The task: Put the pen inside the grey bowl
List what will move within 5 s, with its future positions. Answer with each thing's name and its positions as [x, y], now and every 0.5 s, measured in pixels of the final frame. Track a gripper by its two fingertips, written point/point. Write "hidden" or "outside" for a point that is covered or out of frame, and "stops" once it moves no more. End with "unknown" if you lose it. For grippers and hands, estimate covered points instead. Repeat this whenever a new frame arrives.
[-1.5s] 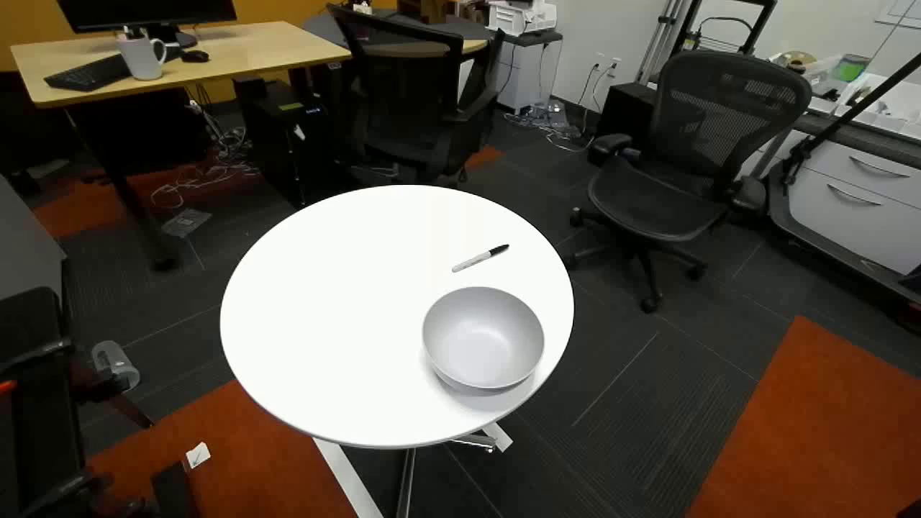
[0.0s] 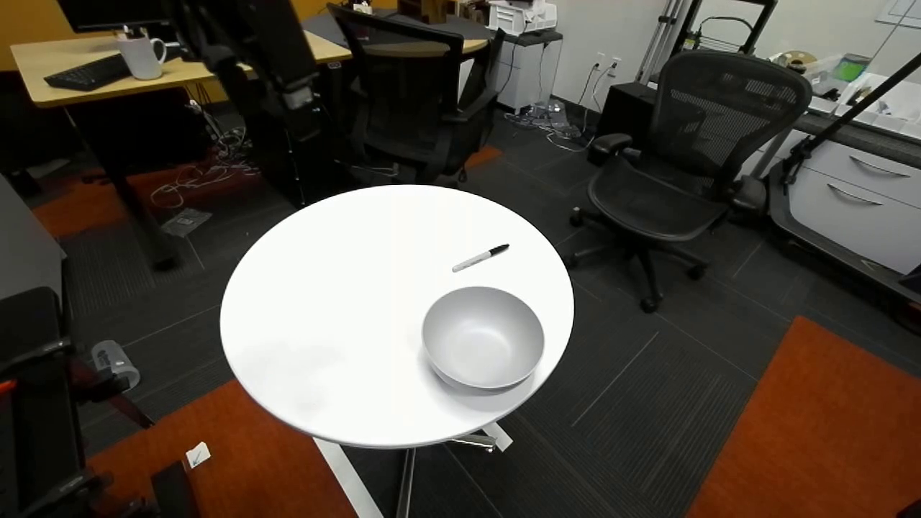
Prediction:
gripper: [312, 131]/[257, 112] [410, 166]/[361, 146] [461, 185]/[416, 166] [482, 196]/[440, 179] [481, 197]/[441, 179] [483, 201]/[444, 183] [493, 225]/[455, 207] [489, 241]/[453, 223] [494, 253]/[459, 234] [496, 267]/[464, 246] [490, 264]/[474, 254]

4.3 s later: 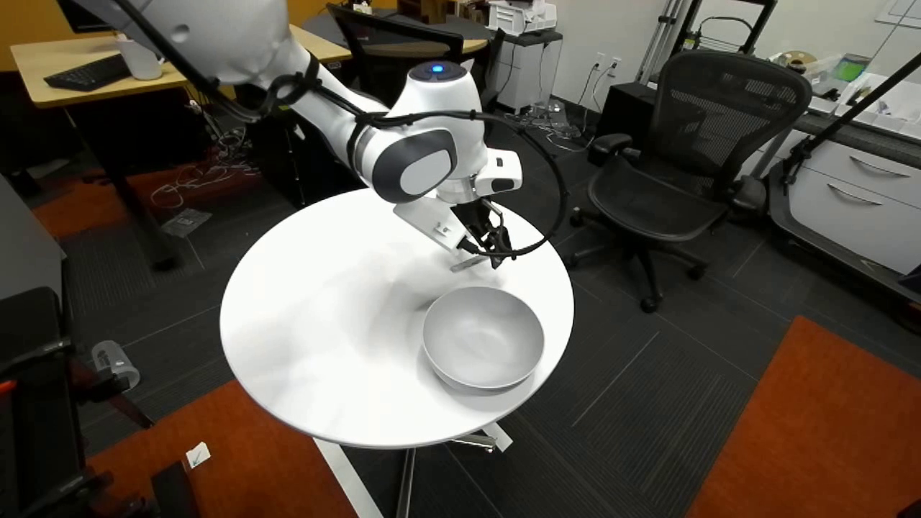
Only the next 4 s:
grey marker pen with black cap: [481, 258] [481, 258] [482, 258] [493, 247] [475, 238] [460, 238] [468, 270] [475, 290] [479, 345]
gripper: [496, 264]/[463, 243] [492, 268]/[470, 253] [485, 260]/[480, 257] [496, 250]/[491, 247] [489, 230]/[485, 226] [459, 240]/[456, 235] [469, 274]/[467, 268] [474, 291]/[472, 284] [475, 317]/[469, 286]

